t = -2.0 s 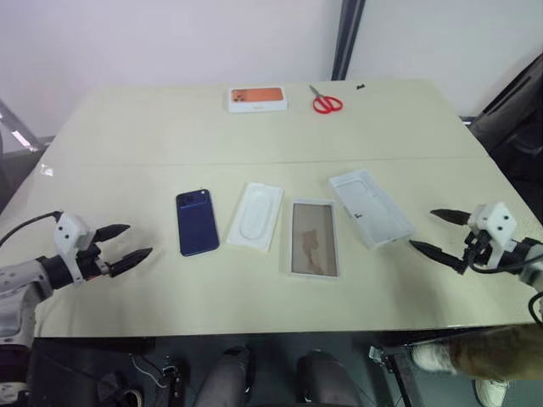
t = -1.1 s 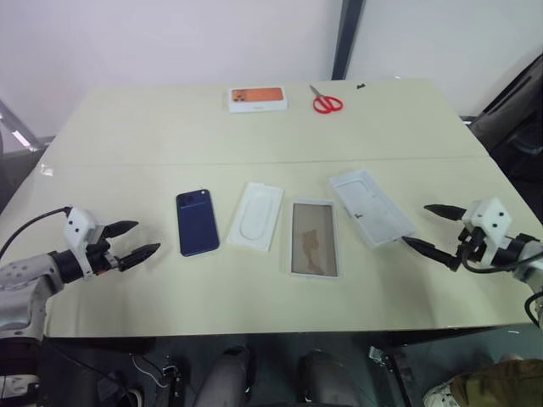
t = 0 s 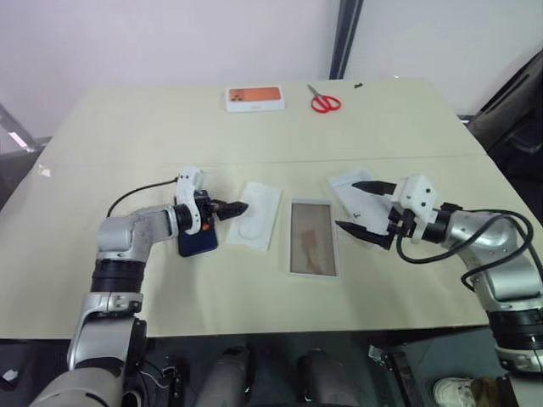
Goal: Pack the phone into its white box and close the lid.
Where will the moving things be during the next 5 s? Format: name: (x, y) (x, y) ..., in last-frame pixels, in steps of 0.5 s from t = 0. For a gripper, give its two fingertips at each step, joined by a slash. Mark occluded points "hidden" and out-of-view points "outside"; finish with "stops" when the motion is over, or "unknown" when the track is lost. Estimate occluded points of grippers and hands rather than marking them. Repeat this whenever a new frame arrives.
white insert tray: (255, 216) (255, 216) (257, 216) (260, 215) (255, 205) (247, 195) (255, 179) (273, 191) (287, 202) (279, 200) (287, 209)
white box base with brown interior: (314, 238) (314, 238) (314, 238) (314, 238) (314, 238) (310, 233) (298, 208) (289, 213) (288, 210) (279, 208) (286, 214)
left gripper: (238, 208)/(249, 205) (249, 212)/(259, 206) (245, 220)/(255, 215) (244, 220)/(249, 217) (240, 210)/(243, 209) (233, 201)/(236, 199) (240, 185)/(243, 184) (258, 198)/(260, 196) (271, 207)/(274, 204) (274, 209)/(288, 201) (271, 203)/(286, 195)
right gripper: (351, 185)/(334, 222) (352, 185)/(334, 221) (352, 186)/(334, 222) (349, 192)/(332, 228) (316, 254)/(314, 297) (308, 267)/(307, 271) (294, 237)/(293, 241) (287, 237)/(286, 247) (335, 211)/(327, 244) (344, 203)/(332, 233) (335, 187)/(322, 218)

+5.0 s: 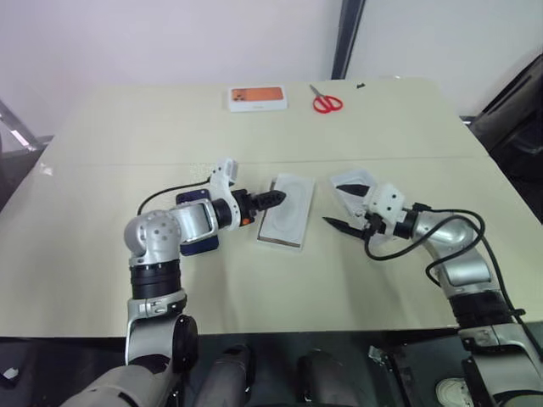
white insert tray: (287, 209) (286, 210) (283, 210) (277, 215) (277, 215) (277, 215) (280, 216) (277, 217) (289, 214) stops
left gripper: (271, 203)/(286, 195) (222, 190)/(241, 203) (218, 196)/(232, 215) (222, 197)/(238, 215) (223, 199)/(239, 217) (224, 201)/(240, 220) (221, 197)/(238, 215) (250, 210)/(252, 212) (268, 222)/(269, 225) (266, 217)/(266, 219) (258, 215)/(259, 217)
right gripper: (335, 187)/(322, 218) (295, 179)/(293, 183) (274, 209)/(273, 211) (265, 223)/(264, 226) (268, 213)/(267, 215) (272, 202)/(271, 205) (283, 187)/(282, 190) (312, 209)/(311, 212) (310, 205)/(309, 208) (313, 223)/(312, 226) (321, 220)/(320, 222)

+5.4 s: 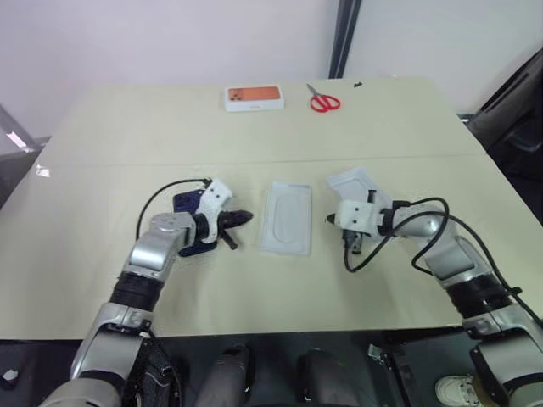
left gripper: (253, 214)/(254, 215) (210, 198)/(216, 202) (173, 219)/(178, 217) (171, 223)/(179, 216) (178, 225)/(192, 216) (189, 225)/(204, 216) (203, 221)/(217, 211) (205, 221)/(218, 213) (208, 226)/(215, 222) (207, 226)/(212, 223) (203, 224)/(207, 220)
right gripper: (327, 217)/(326, 220) (273, 181)/(273, 183) (223, 203)/(222, 206) (213, 218)/(212, 220) (213, 222)/(212, 224) (217, 221)/(216, 223) (219, 220)/(218, 223) (218, 221)/(217, 224) (220, 222)/(219, 225) (224, 211)/(223, 213) (230, 192)/(228, 196)

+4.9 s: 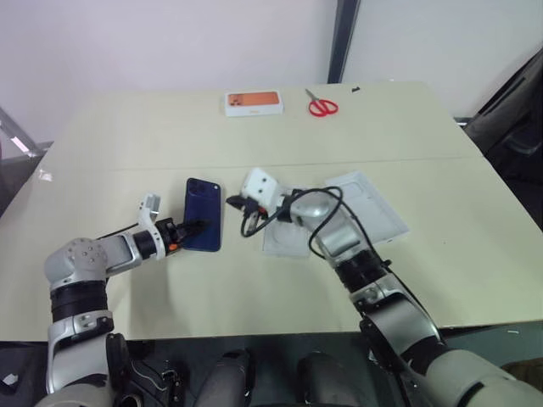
dark blue phone: (202, 215) (205, 199) (214, 198) (220, 202) (224, 203) (250, 210) (271, 224) (273, 229) (272, 230) (285, 230) (319, 232)
white insert tray: (287, 220) (286, 219) (287, 216) (284, 219) (273, 228) (273, 230) (273, 231) (273, 231) (273, 231) (286, 231) (320, 233)
white box base with brown interior: (287, 222) (286, 220) (287, 218) (284, 221) (273, 229) (273, 232) (273, 232) (273, 232) (273, 232) (286, 232) (320, 234)
left gripper: (206, 226)/(210, 222) (210, 211)/(214, 207) (220, 209)/(224, 205) (226, 214)/(230, 210) (229, 216)/(233, 212) (252, 224)/(257, 220) (264, 225)/(272, 218) (251, 227)/(261, 218) (247, 230)/(250, 230) (260, 231)/(262, 234) (294, 233)/(295, 235)
right gripper: (227, 199)/(226, 202) (259, 216)/(258, 241) (280, 242)/(279, 262) (282, 253)/(281, 260) (271, 256)/(270, 267) (288, 211)/(281, 241) (301, 199)/(292, 232) (301, 200)/(292, 231) (304, 216)/(302, 224) (311, 224)/(310, 227) (341, 226)/(341, 229)

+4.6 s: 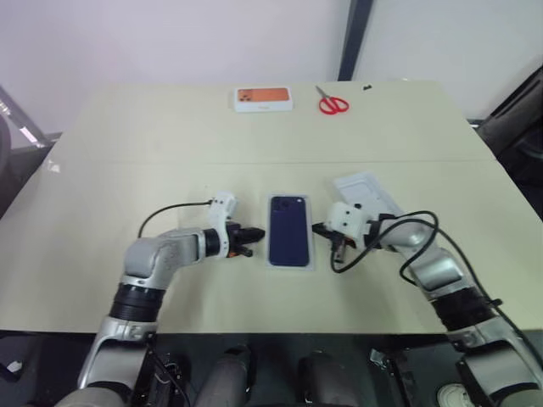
dark blue phone: (288, 231) (327, 232) (323, 233) stops
white insert tray: (289, 231) (327, 233) (324, 234) stops
white box base with brown interior: (289, 232) (327, 234) (324, 235) stops
white box lid with blue phone picture: (376, 209) (376, 209) (376, 209) (376, 209) (376, 209) (374, 206) (372, 205) (372, 206) (371, 206) (367, 204) (300, 165)
left gripper: (264, 231)/(266, 234) (301, 233)/(303, 235) (290, 228)/(291, 230) (253, 200)/(272, 215) (241, 216)/(254, 245) (238, 220)/(249, 255) (242, 225)/(252, 263) (246, 229)/(254, 269) (248, 229)/(256, 269) (248, 229)/(256, 269) (246, 223)/(255, 260)
right gripper: (312, 226)/(311, 228) (349, 226)/(349, 230) (346, 226)/(345, 229) (364, 195)/(344, 224) (380, 210)/(355, 235) (398, 211)/(368, 237) (388, 212)/(360, 238) (374, 216)/(349, 238) (372, 226)/(352, 243) (367, 230)/(364, 233) (303, 195)/(298, 191)

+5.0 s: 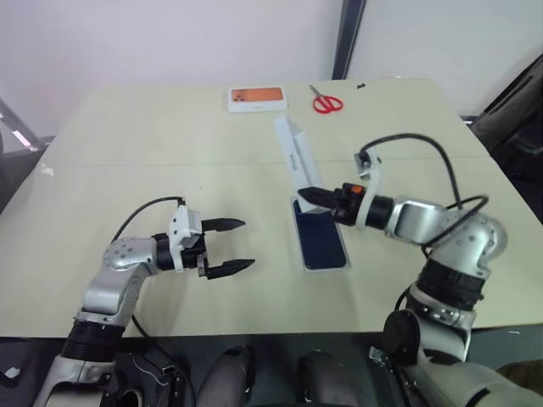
white box lid with blue phone picture: (300, 165) (285, 201) (269, 237) (279, 227) (297, 225) (311, 230) (314, 230) (321, 231) stops
left gripper: (246, 223)/(255, 260) (248, 225)/(256, 253) (250, 226)/(256, 245) (270, 242)/(271, 243) (288, 228)/(288, 230) (287, 223)/(288, 225) (284, 233)/(285, 236) (292, 230)/(293, 232) (294, 228)/(295, 229) (295, 227)/(296, 228) (308, 205)/(309, 207)
right gripper: (303, 195)/(298, 191) (290, 230)/(285, 227) (277, 265)/(271, 263) (290, 250)/(278, 239) (333, 221)/(324, 213) (361, 193)/(354, 200) (337, 211)/(335, 213) (340, 211)/(339, 214) (343, 214)/(342, 216) (344, 216)/(343, 218) (329, 213)/(328, 216)

